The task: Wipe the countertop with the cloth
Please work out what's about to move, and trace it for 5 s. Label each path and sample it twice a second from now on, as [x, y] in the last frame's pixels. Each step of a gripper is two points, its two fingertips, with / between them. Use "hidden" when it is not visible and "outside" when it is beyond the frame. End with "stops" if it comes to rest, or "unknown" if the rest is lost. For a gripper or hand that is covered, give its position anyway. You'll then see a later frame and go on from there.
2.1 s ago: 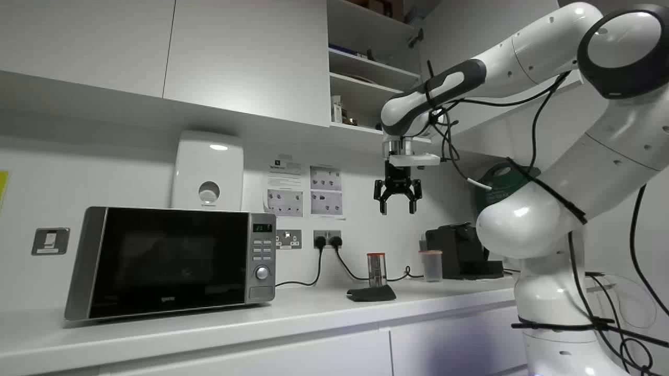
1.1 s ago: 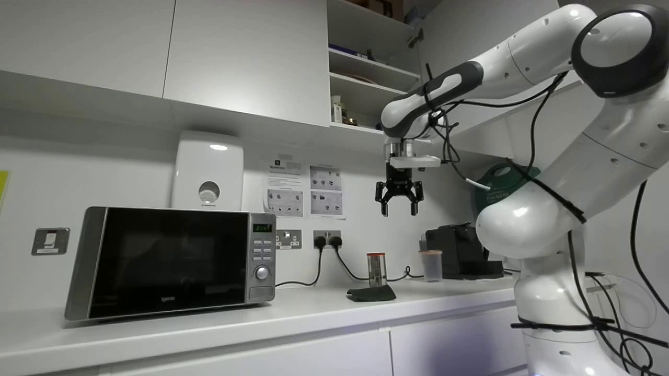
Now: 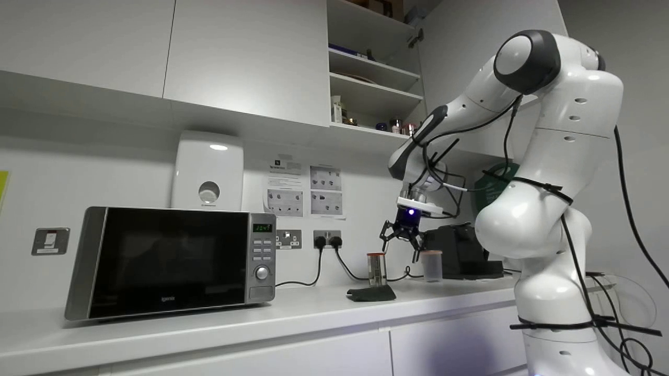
gripper: [413, 263]/[386, 255] [408, 275]/[381, 265] [399, 275]/[374, 261] [400, 279]/[375, 265] [397, 290]/[373, 273] [394, 293]/[371, 274] [391, 293]/[368, 275] [390, 293]/[367, 274] [393, 300]/[370, 281] [386, 295]/[364, 277] [379, 296]/[365, 284]

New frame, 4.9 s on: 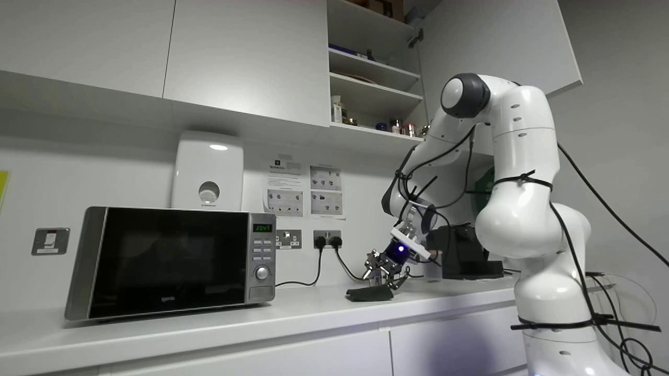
dark green cloth: [370, 294] [369, 294] [377, 294] [396, 291] [426, 287] [438, 286] [402, 288] [366, 291] [356, 292] [393, 287] [399, 289]
gripper: [381, 296]/[364, 281] [375, 295]/[371, 291] [380, 295]/[379, 294] [402, 293]/[401, 293] [435, 289]/[433, 289] [448, 287]/[446, 287] [413, 290]/[412, 290] [371, 293]/[370, 293] [358, 293]/[357, 293] [403, 288]/[402, 288] [449, 286]/[448, 286]

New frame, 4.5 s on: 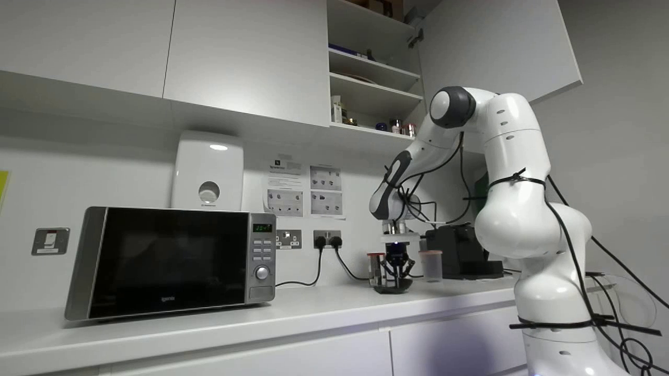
dark green cloth: [393, 287] [398, 289] [404, 290] [407, 291] [386, 292] [367, 291] [348, 290] [330, 292] [313, 294] [316, 295] [351, 295]
gripper: [399, 288]/[398, 288] [447, 286]/[446, 286] [438, 289]/[436, 289] [414, 293]/[413, 293] [389, 294]/[388, 294] [372, 292]/[371, 292] [352, 290]/[351, 291] [326, 292]/[325, 292] [310, 294]/[309, 294] [317, 296]/[316, 296] [355, 298]/[354, 298]

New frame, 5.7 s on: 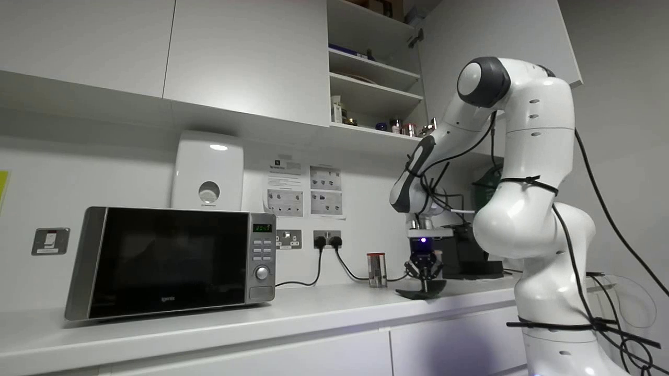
dark green cloth: [421, 291] [446, 287] [427, 286] [391, 287] [356, 289] [328, 291] [320, 294] [342, 295] [387, 293] [418, 290] [404, 289]
gripper: [427, 293]/[426, 293] [456, 290]/[455, 290] [438, 286]/[437, 286] [399, 286]/[398, 286] [362, 287]/[361, 287] [332, 292]/[331, 293] [321, 295]/[320, 295] [343, 297]/[342, 297] [392, 295]/[391, 295] [431, 290]/[430, 290] [413, 287]/[412, 287]

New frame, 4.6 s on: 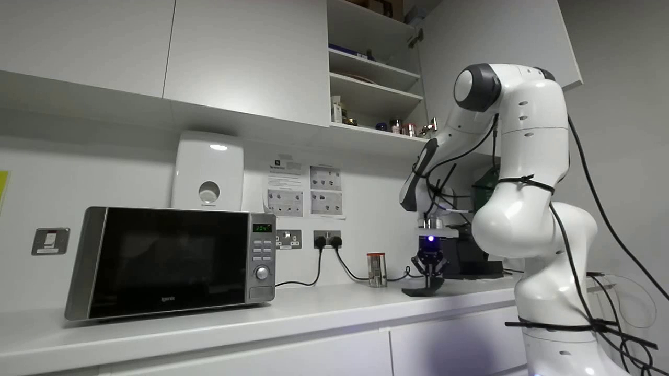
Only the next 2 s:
dark green cloth: [423, 289] [399, 289] [393, 290] [389, 290] [385, 290]
gripper: [431, 289]/[430, 289] [407, 288]/[406, 288] [395, 292]/[394, 292] [397, 291]/[389, 291] [400, 277]/[380, 280]

